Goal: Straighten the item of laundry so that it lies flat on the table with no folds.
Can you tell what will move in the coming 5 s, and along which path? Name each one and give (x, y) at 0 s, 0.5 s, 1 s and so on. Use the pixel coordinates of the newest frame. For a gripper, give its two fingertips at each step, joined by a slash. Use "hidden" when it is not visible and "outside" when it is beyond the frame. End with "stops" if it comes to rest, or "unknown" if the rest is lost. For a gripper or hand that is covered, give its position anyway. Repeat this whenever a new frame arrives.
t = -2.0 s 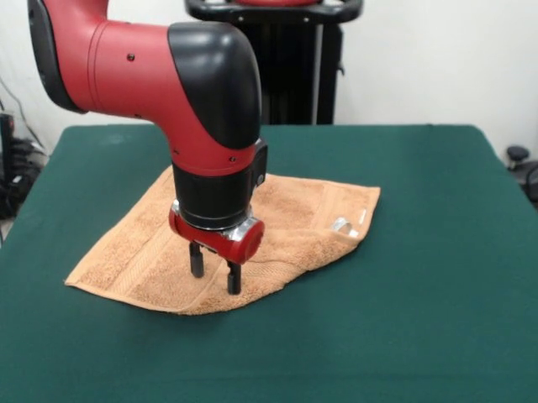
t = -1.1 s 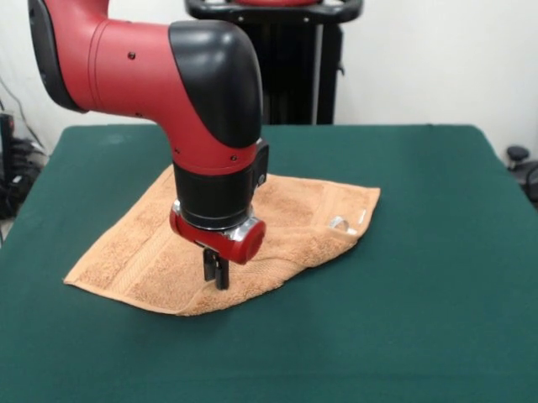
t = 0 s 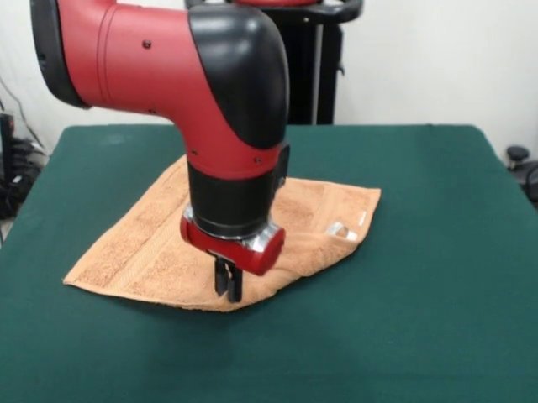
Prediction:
orange towel: (219, 235) (219, 249) stops
gripper: (228, 296)/(228, 296) (243, 339)/(243, 339) (241, 346)/(241, 346) (240, 348)/(240, 348) (241, 349)/(239, 348) (252, 358)/(229, 345) (248, 355)/(223, 340) (222, 331)/(194, 313) (210, 325)/(180, 307) (217, 315)/(188, 297) (227, 299)/(199, 283)

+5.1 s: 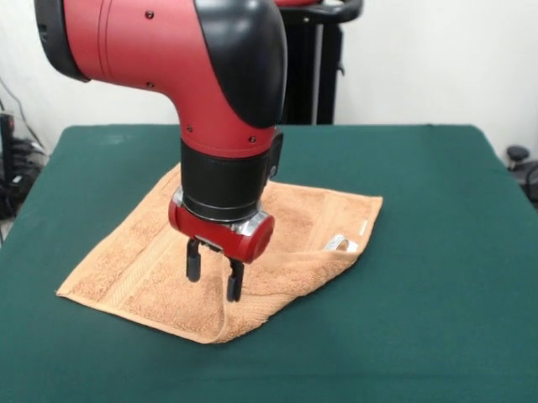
gripper: (228, 297)/(199, 282) (213, 290)/(187, 274) (235, 273)/(208, 259) (265, 268)/(237, 256) (264, 265)/(237, 253) (247, 262)/(221, 249) (223, 259)/(199, 246) (230, 268)/(205, 255) (236, 270)/(211, 257) (235, 269)/(210, 256) (231, 267)/(205, 254)

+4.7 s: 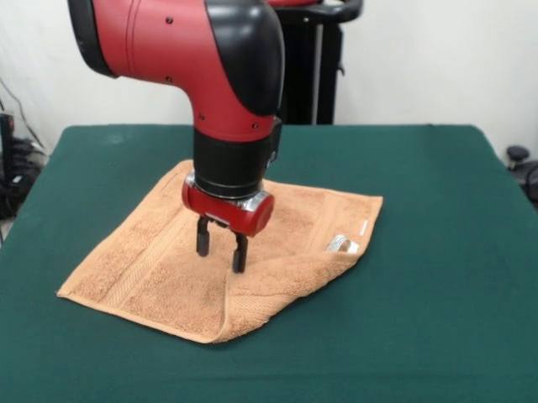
gripper: (233, 269)/(208, 256) (230, 264)/(204, 251) (239, 272)/(212, 258) (244, 276)/(216, 263) (244, 277)/(216, 264) (243, 284)/(217, 271) (242, 286)/(216, 273) (237, 284)/(223, 277) (230, 282)/(230, 282) (229, 282)/(229, 282) (233, 271)/(233, 271)

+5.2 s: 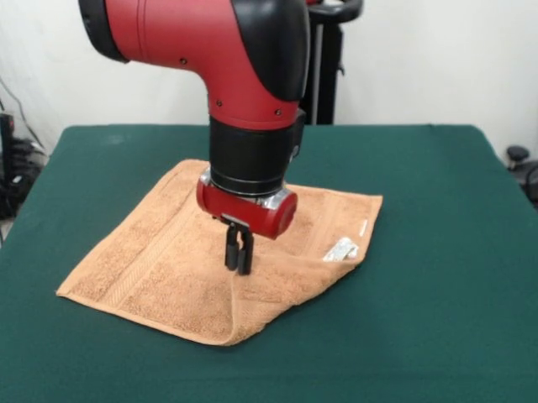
orange towel: (219, 251) (223, 253) (227, 256) (230, 264) (232, 268) stops
gripper: (237, 271)/(237, 271) (265, 278)/(265, 278) (292, 313)/(292, 313) (302, 362)/(302, 362) (304, 389)/(304, 389) outside/(300, 391) outside/(298, 395) outside/(297, 395) (314, 391)/(281, 371) (281, 360)/(250, 340) (281, 359)/(249, 338)

